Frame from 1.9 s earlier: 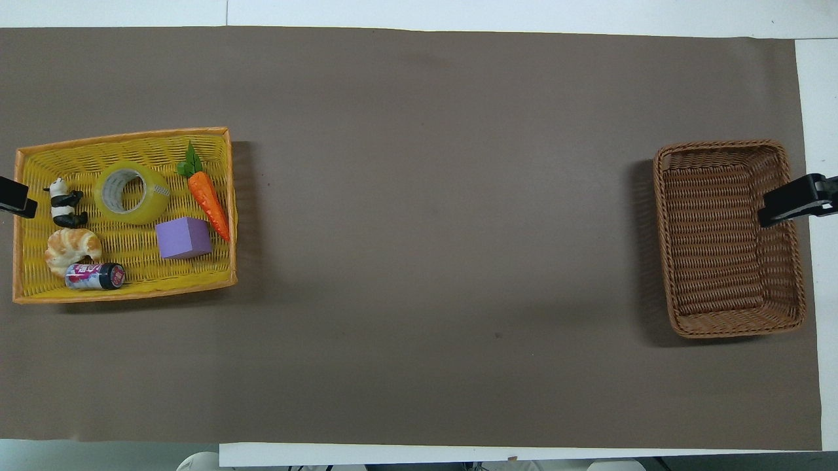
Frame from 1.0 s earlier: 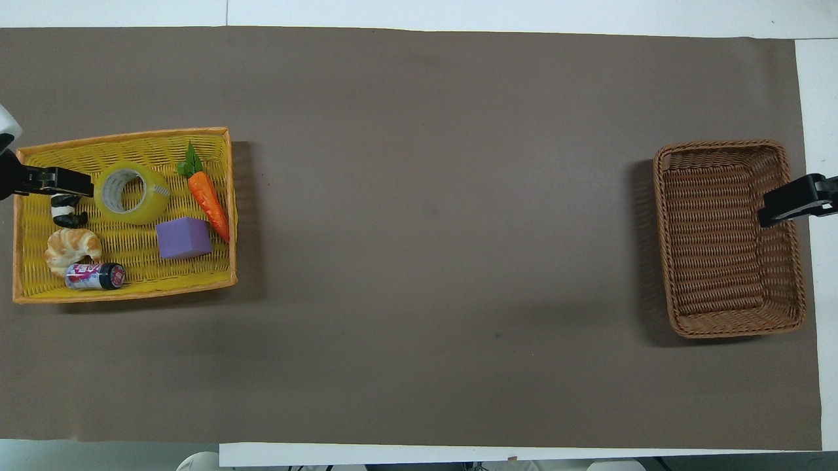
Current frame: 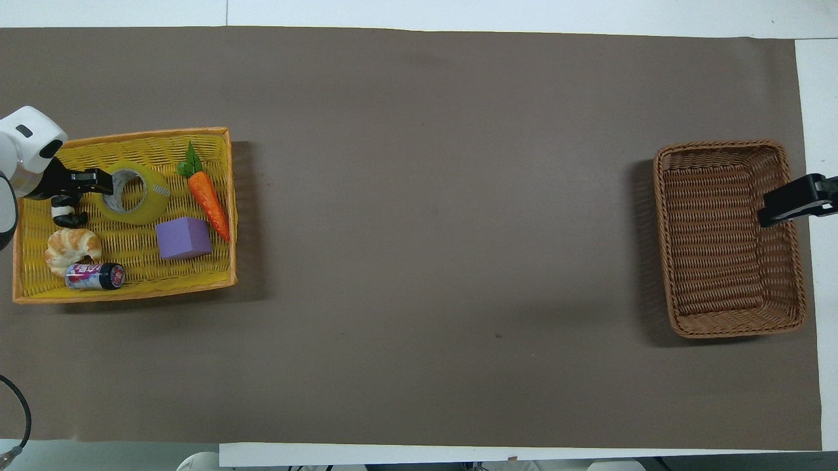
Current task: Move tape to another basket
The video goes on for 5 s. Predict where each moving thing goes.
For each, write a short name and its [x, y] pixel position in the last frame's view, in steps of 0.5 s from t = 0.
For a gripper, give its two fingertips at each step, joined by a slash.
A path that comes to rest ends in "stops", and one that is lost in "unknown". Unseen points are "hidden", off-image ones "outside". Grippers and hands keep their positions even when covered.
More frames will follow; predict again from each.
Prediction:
yellow tape roll: [132, 192] [132, 192] [132, 190] [123, 177] [178, 150] [268, 154] [320, 164] [328, 165] [338, 170] [344, 174] [347, 177]
robot's left gripper: [105, 189]/[69, 192] [122, 192]/[95, 196] [121, 193]/[101, 195] [110, 192]/[98, 193] [145, 153]/[132, 157] [303, 186]/[290, 189] [299, 178]/[286, 182] [308, 178]/[295, 182] [323, 185]/[310, 189] [327, 188]/[313, 191] [328, 189]/[315, 192]
robot's right gripper: outside/[765, 219] outside/[765, 219] outside/[765, 219] outside/[765, 219] outside/[766, 219] [816, 215]/[748, 219] [653, 195]/[624, 181] [511, 184]/[495, 155] [419, 199]/[395, 172] [393, 206]/[369, 177] [385, 206]/[363, 181]

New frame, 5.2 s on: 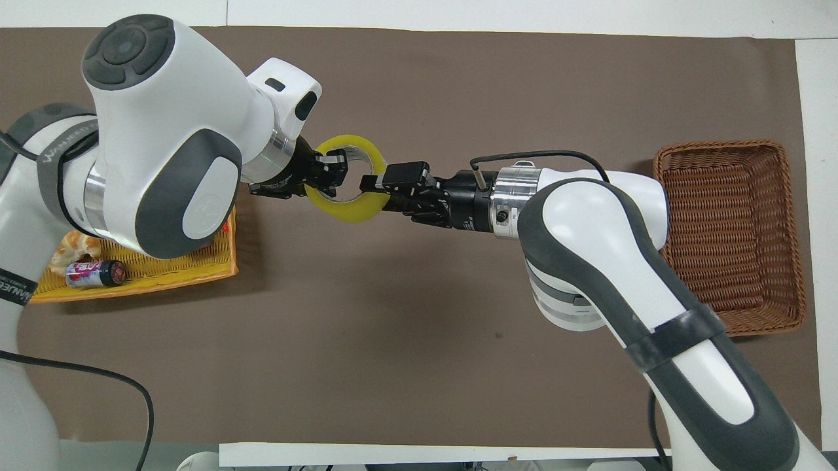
yellow tape roll: [347, 178] [346, 179] [356, 179] [509, 164] [713, 202] [728, 231] [712, 242] [711, 247] [715, 242] stops
robot's left gripper: [328, 190]/[315, 194] [328, 192]/[312, 196] [277, 158]/[216, 180] [131, 147]/[68, 170] [48, 162]/outside [20, 175]/outside [2, 171]/outside [10, 169]/outside [8, 176]/outside [10, 177]/outside [20, 173]/outside
robot's right gripper: [378, 202]/[362, 184] [376, 204]/[361, 187] [378, 204]/[363, 187] [518, 180]/[508, 166] [756, 218]/[755, 211] [751, 244]/[751, 241] [733, 251]/[732, 249] [734, 252]/[730, 252] [766, 223]/[747, 238] [819, 189]/[767, 209] [826, 210]/[756, 220]

